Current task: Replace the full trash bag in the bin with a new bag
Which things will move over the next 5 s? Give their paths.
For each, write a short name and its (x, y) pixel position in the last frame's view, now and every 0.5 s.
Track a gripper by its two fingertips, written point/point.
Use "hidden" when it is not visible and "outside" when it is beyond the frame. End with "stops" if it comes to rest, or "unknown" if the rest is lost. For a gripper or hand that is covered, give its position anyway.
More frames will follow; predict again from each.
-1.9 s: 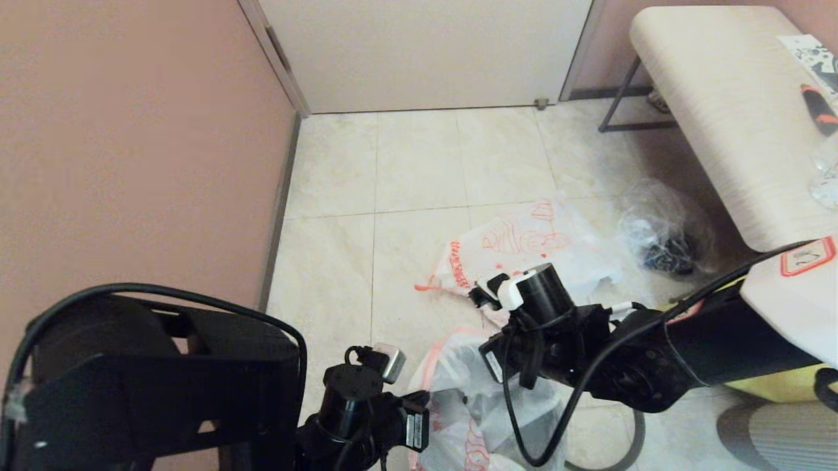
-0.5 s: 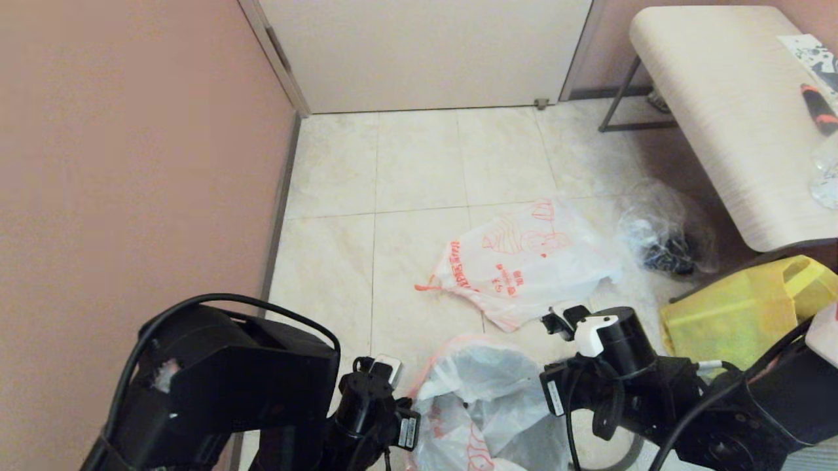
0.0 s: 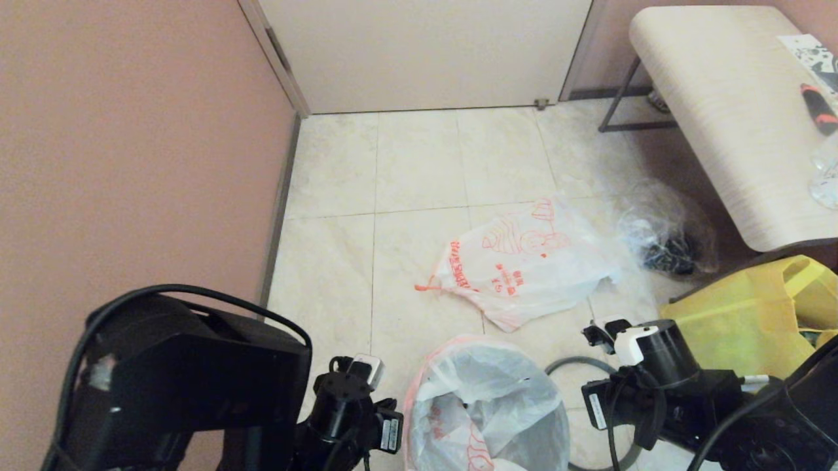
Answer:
round trash bin: (486, 415) (484, 415) (460, 413) (436, 402) (428, 396) (406, 407) stops
white plastic bag with red print: (484, 413) (483, 413) (457, 412) (433, 399) (426, 393) (405, 404) stops
robot's left gripper: (390, 404)/(391, 405) (352, 420)/(353, 421) (362, 423)/(363, 423) (362, 418)/(362, 418) (364, 434)/(365, 434) (357, 428)/(358, 428) (346, 370)/(347, 370) (349, 375)/(350, 375) (352, 383)/(353, 383) stops
robot's right gripper: (594, 382)/(595, 381) (594, 419)/(595, 419) (548, 440)/(548, 439) (501, 366)/(501, 365) (513, 308)/(514, 308) (476, 318)/(477, 317) (438, 384)/(439, 383) (441, 430)/(442, 430) (437, 418)/(438, 417) (434, 408)/(435, 408) (446, 411)/(446, 410)

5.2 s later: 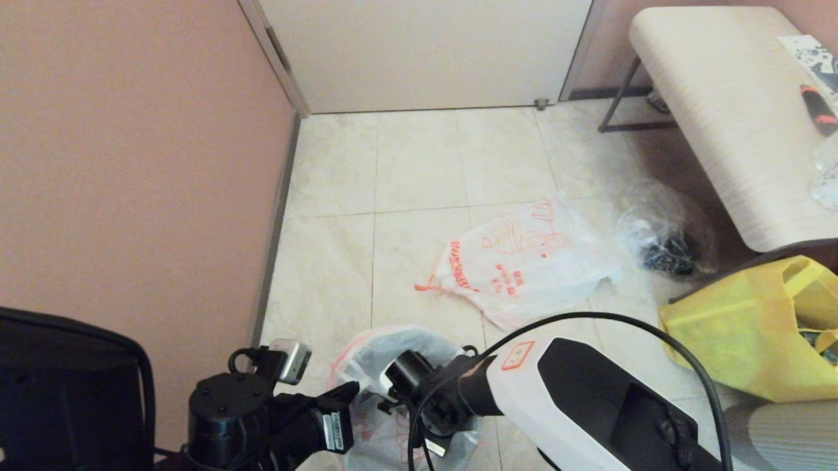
gray retaining ring: (588, 413) (588, 413) (588, 413) (588, 413) (588, 413) (587, 412) (585, 406) (602, 372) (624, 334) (584, 329) (476, 391)
robot's left gripper: (353, 389)/(354, 389) (348, 386)/(349, 387) (345, 388)/(346, 388) (344, 391)/(345, 392) (349, 398)/(350, 398) (349, 400)/(350, 400) (350, 402)/(351, 402) (351, 415)/(352, 416) (347, 418)/(348, 418) (344, 411)/(345, 411) (334, 364)/(335, 364)
robot's right gripper: (444, 412)/(445, 411) (458, 430)/(459, 429) (634, 363)/(635, 363) (636, 376)/(636, 376) (617, 388)/(636, 379) (619, 386)/(630, 381) (630, 384)/(631, 383) (664, 347)/(666, 347) (700, 308)/(703, 307) (684, 314)/(686, 314) (552, 366)/(554, 366)

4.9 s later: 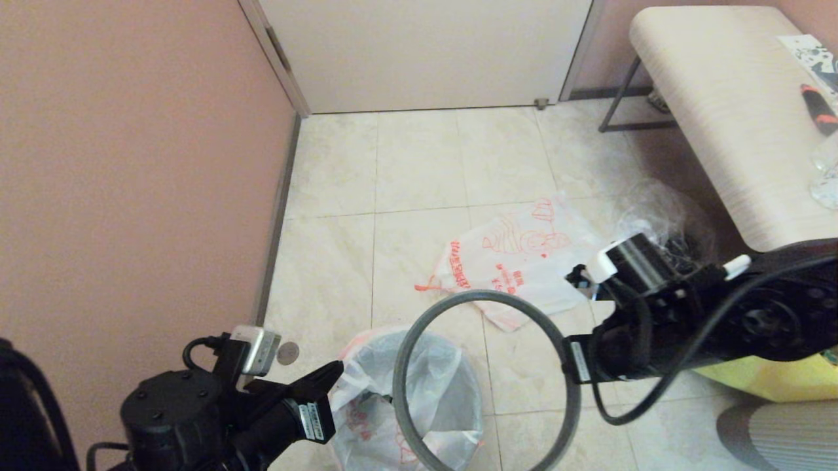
gray retaining ring: (486, 389) (415, 408) (405, 412) (404, 405) (399, 405) stops
robot's left gripper: (337, 370)/(338, 370) (337, 363)/(338, 364) (340, 367)/(341, 367) (340, 368)/(342, 368) (342, 370)/(343, 370) (343, 370)/(344, 370) (343, 370)/(344, 370) (346, 378)/(347, 378) (363, 410)/(364, 410) (339, 432)/(340, 433) (334, 446)/(335, 447)
robot's right gripper: (571, 364)/(573, 364) (485, 380)/(487, 380) (480, 382)/(481, 381) (478, 371)/(480, 371) (476, 371)/(478, 370) (473, 369)/(474, 368) (469, 367)/(470, 366) (458, 376)/(486, 362) (473, 399)/(500, 382) (483, 392)/(484, 391) (488, 394)/(488, 394)

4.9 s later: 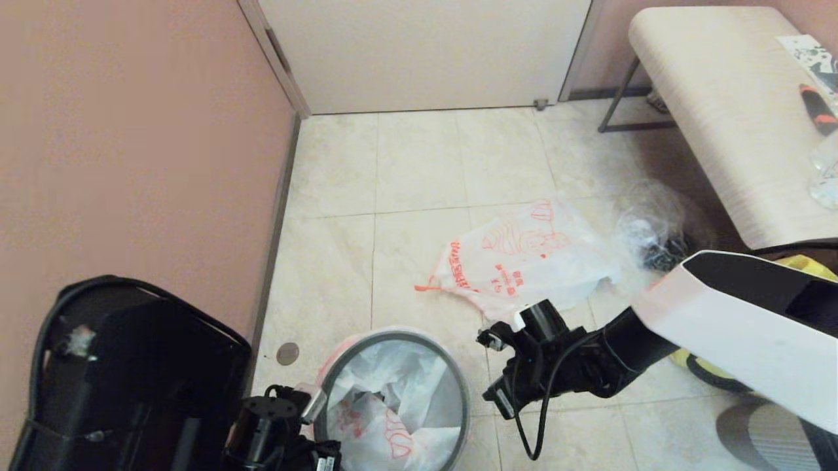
robot's left gripper: (334, 447)/(335, 447) (340, 439)/(341, 439) (351, 387)/(352, 387) (292, 320)/(293, 320) (111, 231)/(114, 231) outside outside outside outside outside outside
robot's right gripper: (487, 392)/(488, 391) (492, 391)/(493, 391) (508, 359)/(508, 358) (609, 308)/(610, 307) (750, 308)/(751, 308) outside outside outside outside outside outside

